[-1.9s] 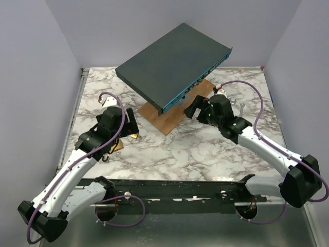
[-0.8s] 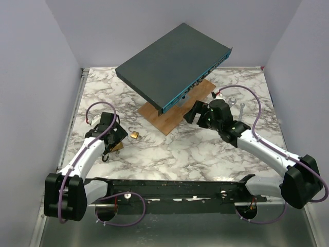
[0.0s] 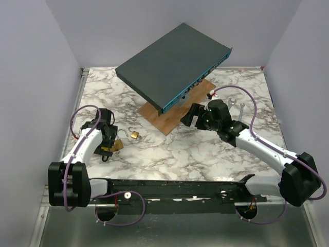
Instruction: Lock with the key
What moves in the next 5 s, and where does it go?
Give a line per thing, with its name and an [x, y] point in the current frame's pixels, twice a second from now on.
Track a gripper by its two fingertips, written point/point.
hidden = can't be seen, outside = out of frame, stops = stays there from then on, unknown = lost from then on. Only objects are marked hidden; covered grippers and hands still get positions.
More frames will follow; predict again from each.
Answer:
large brass padlock: [119, 142] [120, 142] [124, 143] [134, 144] [141, 145] [148, 144] [155, 143] [161, 141] [163, 141] stops
small brass padlock: [134, 134] [135, 134] [137, 134] [140, 133] [141, 133] [141, 133] [141, 133] [141, 133] hidden hidden hidden
robot's left gripper: [111, 153]/[115, 136] [113, 155]/[112, 142] [115, 150]/[115, 144] [125, 152]/[126, 144] [134, 153]/[135, 145] [141, 151]/[143, 143] [150, 151]/[152, 142] [154, 149]/[156, 140] [149, 141]/[159, 132] [155, 122]/[160, 140] [173, 133]/[168, 152]
robot's right gripper: [181, 120]/[196, 123] [184, 119]/[198, 121] [184, 130]/[197, 133] [164, 143]/[175, 144] [155, 147]/[163, 146] [157, 144]/[161, 143] [154, 147]/[160, 145] [157, 148]/[158, 148] [165, 155]/[166, 154] [168, 174]/[168, 173] [172, 179]/[171, 177]

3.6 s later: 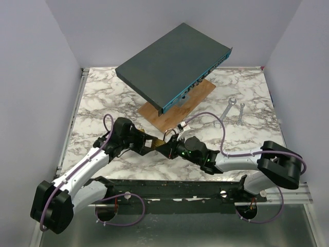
large brass padlock: [162, 141] [163, 141] [164, 140] [165, 140] [166, 140] [167, 139] [168, 139] [169, 139] [170, 138] [171, 136] [172, 135]
robot's left gripper: [154, 148]/[157, 139] [148, 138]/[158, 133] [160, 123]/[163, 142] [174, 136]/[168, 154] [179, 146]/[172, 160] [174, 152]/[170, 161] [172, 154]/[172, 156] [170, 147]/[170, 147] [162, 114]/[162, 115] [160, 101]/[161, 102] [157, 103]/[157, 104]
robot's right gripper: [157, 148]/[158, 147] [166, 158]/[166, 157] [169, 175]/[168, 174] [172, 179]/[171, 177] [173, 179]/[173, 178] [174, 176]/[173, 174] [174, 173]/[173, 172] [172, 164]/[172, 159] [173, 143]/[172, 123] [164, 127]/[163, 114] [167, 121]/[166, 114]

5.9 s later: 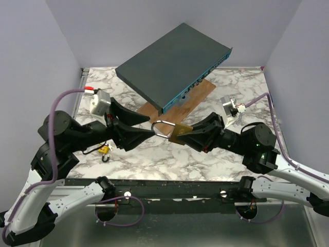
large brass padlock: [174, 132] [175, 137] [175, 141] [176, 146] [177, 150] [177, 151] [177, 151] stops
robot's left gripper: [151, 118]/[155, 130] [155, 138]/[157, 150] [161, 147]/[161, 155] [163, 148]/[163, 152] [164, 150]/[164, 151] [164, 150]/[164, 151] [164, 148]/[164, 149] [165, 150]/[165, 151] [167, 152]/[167, 153] [171, 147]/[171, 148] [171, 140]/[171, 141]
robot's right gripper: [176, 135]/[176, 131] [176, 148]/[176, 145] [182, 151]/[182, 147] [182, 152]/[182, 148] [180, 153]/[180, 149] [178, 154]/[178, 150] [174, 153]/[173, 149] [171, 153]/[171, 149] [171, 154]/[171, 151] [167, 157]/[167, 154] [164, 156]/[164, 153]

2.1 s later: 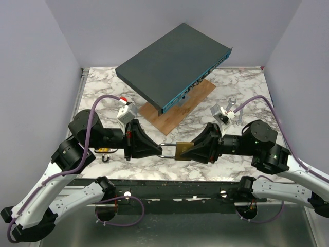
robot's left gripper: [163, 151]/[163, 151] [164, 149]/[164, 150] [164, 149]/[164, 149] [165, 150]/[165, 151] [168, 152]/[168, 153] [174, 146]/[174, 146] [171, 138]/[171, 139] [169, 147]/[169, 148] [165, 155]/[165, 157] [162, 161]/[163, 166] [159, 156]/[160, 166]
robot's right gripper: [179, 153]/[179, 150] [176, 154]/[176, 150] [174, 152]/[173, 149] [171, 153]/[171, 150] [171, 155]/[171, 152] [164, 160]/[164, 158] [167, 153]/[167, 150] [170, 158]/[170, 155] [172, 163]/[171, 160] [172, 158]/[171, 154] [170, 159]/[170, 156]

